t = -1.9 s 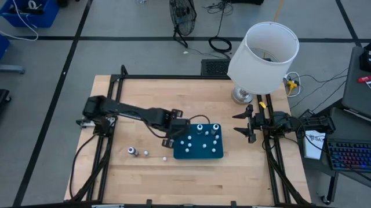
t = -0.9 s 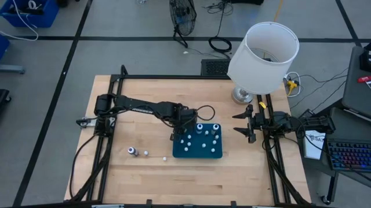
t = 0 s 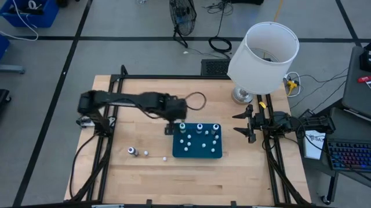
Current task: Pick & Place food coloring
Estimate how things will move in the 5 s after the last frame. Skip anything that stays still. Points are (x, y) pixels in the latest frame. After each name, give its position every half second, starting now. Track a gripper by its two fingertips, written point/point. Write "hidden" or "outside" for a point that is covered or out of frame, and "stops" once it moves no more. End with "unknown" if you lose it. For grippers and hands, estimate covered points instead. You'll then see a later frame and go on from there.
small white-capped food coloring bottle: (165, 159) (165, 159) hidden hidden hidden hidden hidden hidden hidden hidden (174, 143)
robot's left gripper: (179, 113)/(179, 124) (153, 136)/(152, 146) (164, 151)/(161, 160) (167, 154)/(164, 162) (167, 155)/(163, 163) (169, 150)/(167, 158) (168, 151)/(166, 160) (169, 151)/(167, 160) (168, 154)/(168, 157) (164, 155)/(163, 157) (177, 139)/(176, 141)

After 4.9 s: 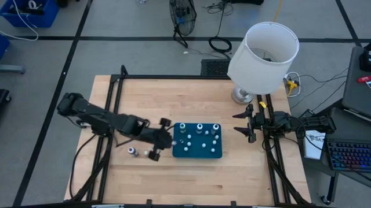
small white-capped food coloring bottle: (174, 143) hidden hidden hidden (179, 138) stops
robot's left gripper: (173, 141)/(172, 143) (181, 135)/(180, 137) (178, 134)/(178, 136) (178, 135)/(178, 137) (179, 135)/(178, 137) (182, 135)/(181, 136) (181, 136)/(181, 138) (181, 136)/(181, 138) (181, 134)/(180, 140) (176, 131)/(175, 136) (152, 143)/(151, 151)

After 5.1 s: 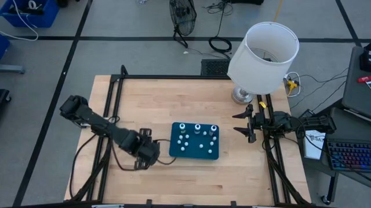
robot's left gripper: (150, 144)/(149, 154) (146, 149)/(145, 160) (146, 147)/(145, 158) (147, 148)/(146, 157) (147, 150)/(146, 157) (147, 152)/(147, 155) (164, 145)/(163, 147) (191, 138)/(190, 140) (194, 143)/(193, 145) (195, 143)/(194, 144) (197, 143)/(194, 147)

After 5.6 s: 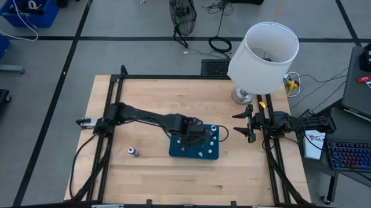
large dark food coloring bottle: (133, 151) (133, 151) hidden hidden hidden hidden hidden hidden hidden (148, 150) hidden
robot's left gripper: (195, 136)/(192, 141) (156, 140)/(155, 146) (136, 140)/(137, 151) (130, 147)/(132, 158) (132, 147)/(133, 157) (134, 148)/(135, 153) (134, 148)/(135, 154) (131, 146)/(134, 159) (131, 148)/(132, 154) (149, 142)/(150, 148) (172, 135)/(170, 141)

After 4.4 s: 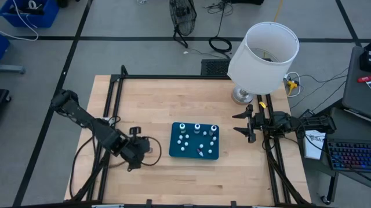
large dark food coloring bottle: (148, 150) hidden hidden hidden hidden hidden hidden hidden (174, 151) stops
robot's left gripper: (145, 146)/(145, 151) (170, 132)/(169, 138) (173, 142)/(171, 147) (175, 146)/(172, 151) (175, 146)/(172, 151) (175, 146)/(171, 155) (179, 141)/(176, 151) (149, 101)/(149, 112) (136, 95)/(139, 103) (140, 97)/(142, 105) (141, 100)/(144, 107)

